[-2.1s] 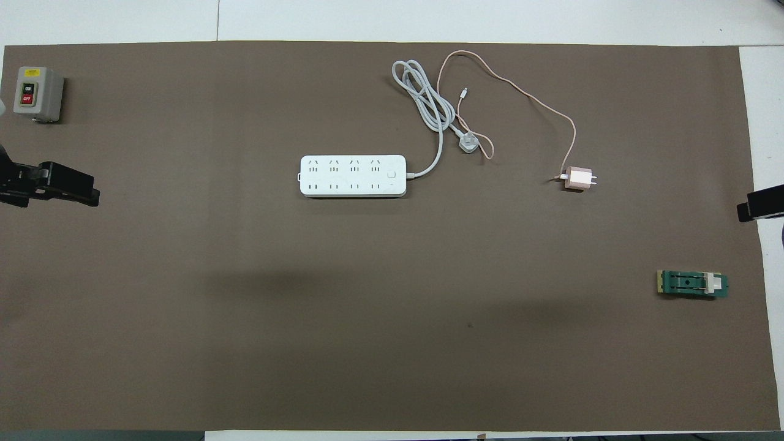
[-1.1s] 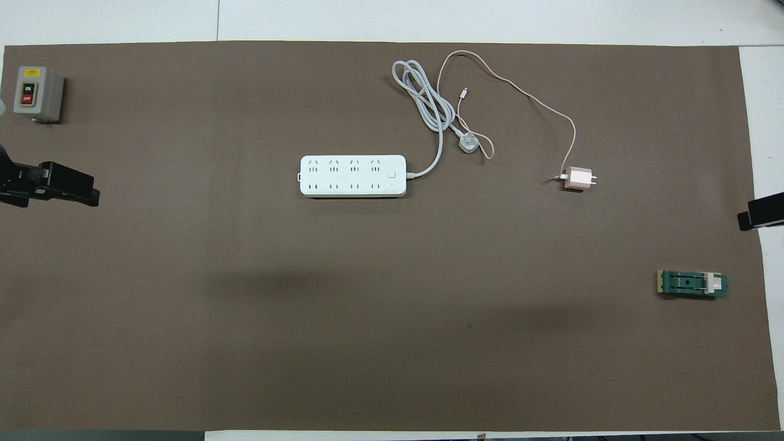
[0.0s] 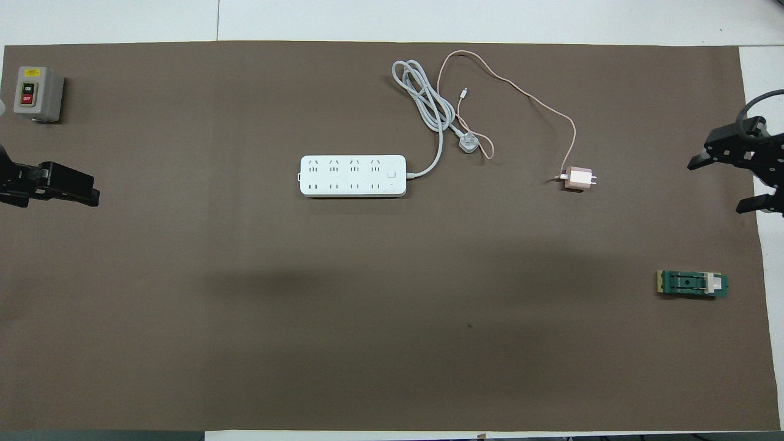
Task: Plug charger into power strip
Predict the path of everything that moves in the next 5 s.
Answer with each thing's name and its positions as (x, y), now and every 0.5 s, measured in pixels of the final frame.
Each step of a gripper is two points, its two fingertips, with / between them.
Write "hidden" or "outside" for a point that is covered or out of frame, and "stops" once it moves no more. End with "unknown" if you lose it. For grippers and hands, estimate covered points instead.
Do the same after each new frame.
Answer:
robot's left gripper: (91, 198)/(24, 199) (91, 198)/(24, 199) (91, 198)/(24, 200) (91, 198)/(24, 200) (88, 198)/(21, 200) (114, 206)/(54, 209) (191, 214)/(153, 223) (257, 192)/(251, 208) (306, 188)/(308, 202) (336, 187)/(343, 196) (341, 180)/(347, 190)
robot's right gripper: (741, 205)/(694, 165) (687, 183)/(664, 133) (644, 179)/(634, 129) (614, 189)/(607, 144) (602, 198)/(597, 156) (591, 195)/(589, 153) (571, 194)/(570, 153) (574, 198)/(573, 157) (578, 198)/(577, 157) (573, 193)/(572, 170) (572, 192)/(571, 170)

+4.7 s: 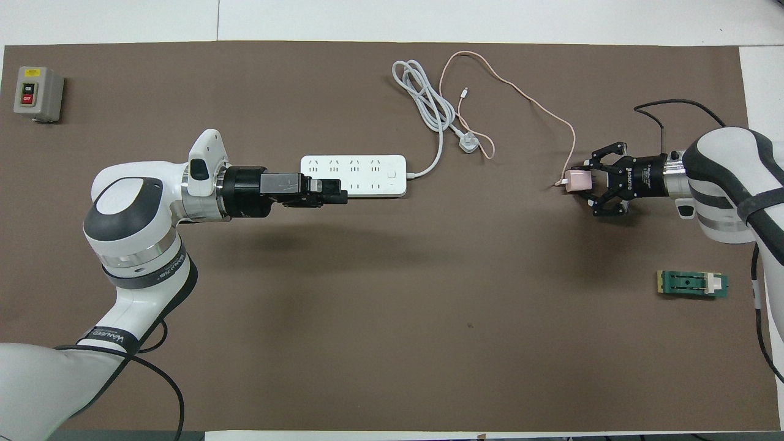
pink charger with cable: (578, 180) (569, 177) (547, 157) (506, 153) (463, 164) (420, 180) (397, 187) (385, 188) (380, 190) stops
robot's left gripper: (338, 185)/(345, 195) (341, 174)/(346, 185) (343, 171)/(348, 183) (354, 175)/(361, 189) (354, 175)/(361, 189) (354, 175)/(361, 189) (358, 177)/(364, 191) (357, 177)/(363, 192) (362, 180)/(366, 194) (369, 184)/(372, 198) (381, 194)/(383, 205)
robot's right gripper: (573, 193)/(572, 170) (562, 190)/(561, 167) (539, 171)/(538, 146) (499, 168)/(498, 142) (459, 180)/(455, 152) (416, 200)/(411, 171) (391, 206)/(387, 177) (385, 207)/(382, 177) (376, 209)/(373, 178) stops

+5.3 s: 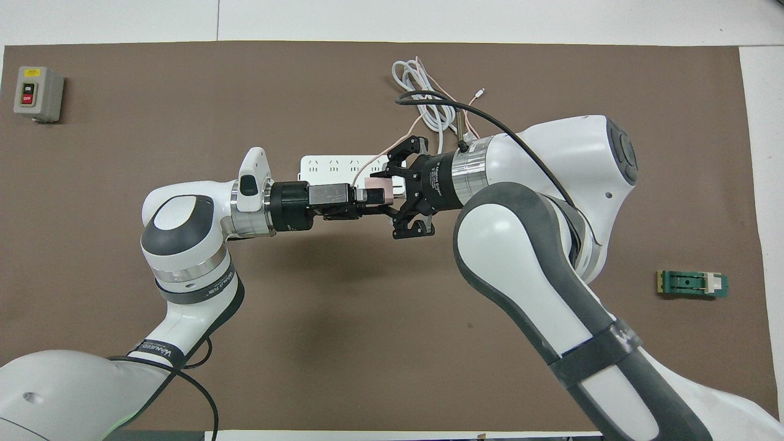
pink charger with cable: (380, 191) (381, 190) (381, 190) (381, 190) (381, 189) (379, 184) (366, 163) (324, 167) (251, 193) (197, 219) (167, 224)
robot's left gripper: (382, 194)/(383, 205) (378, 190)/(380, 201) (381, 188)/(383, 198) (389, 192)/(390, 196) (390, 192)/(390, 196) (390, 192)/(390, 196) (378, 166)/(378, 171) (340, 170)/(334, 176) (258, 202)/(247, 207) (200, 230)/(183, 233) (153, 228)/(135, 230)
robot's right gripper: (378, 209)/(375, 178) (379, 207)/(377, 177) (379, 207)/(377, 177) (379, 208)/(377, 177) (379, 208)/(377, 177) (384, 219)/(381, 164) (398, 211)/(398, 156) (459, 198)/(457, 143) (528, 189)/(523, 134) (576, 186)/(561, 134) (629, 176)/(596, 138)

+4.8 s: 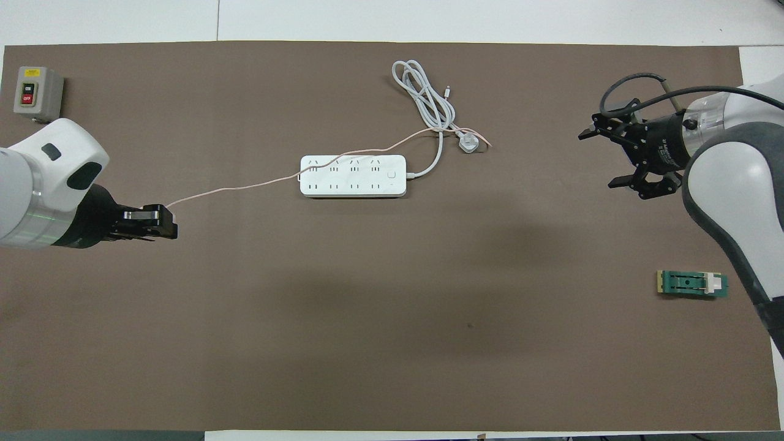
pink charger with cable: (167, 224) hidden (20, 209) hidden hidden (23, 202) (159, 189) (253, 180) (287, 170) (293, 171) (300, 183)
robot's left gripper: (173, 231)/(155, 233) (130, 219)/(111, 222) (72, 222)/(53, 222) outside outside (46, 193)/(31, 208) (168, 177)/(164, 197) (267, 173)/(266, 189) (288, 160)/(288, 176) (291, 161)/(291, 176) (304, 174)/(304, 189)
robot's right gripper: (610, 181)/(582, 136) (688, 164)/(640, 146) (761, 179)/(699, 177) outside/(737, 205) outside/(749, 208) outside/(755, 205) outside/(753, 205) outside/(753, 204) stops

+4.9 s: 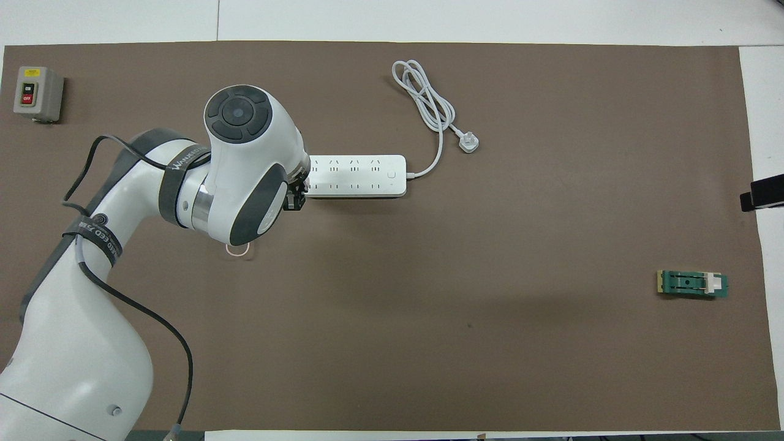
robot's left gripper: (302, 173)/(302, 188) (306, 177)/(306, 192) (310, 181)/(311, 195) (311, 180)/(311, 195) (315, 172)/(316, 187) (317, 176)/(317, 190) stops

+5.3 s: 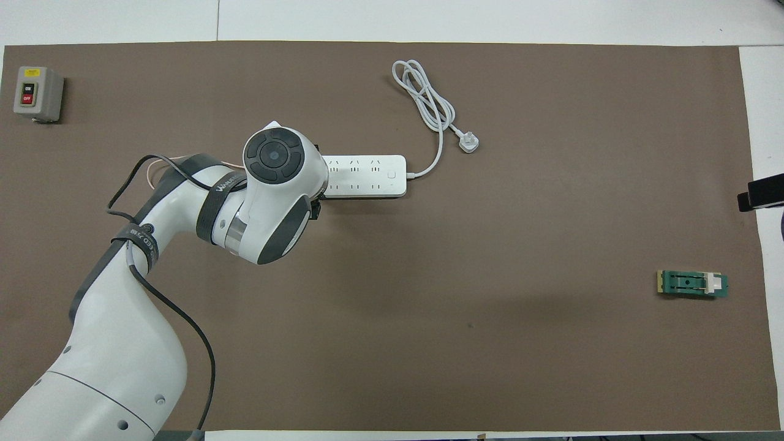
robot's left gripper: (317, 179)/(317, 194) (304, 163)/(304, 201) (301, 157)/(301, 204) (278, 146)/(268, 196) (205, 132)/(172, 179) (91, 142)/(35, 176) (55, 186)/outside (72, 200)/(1, 213) (97, 208)/(29, 213) (102, 208)/(35, 213) (102, 209)/(35, 213)

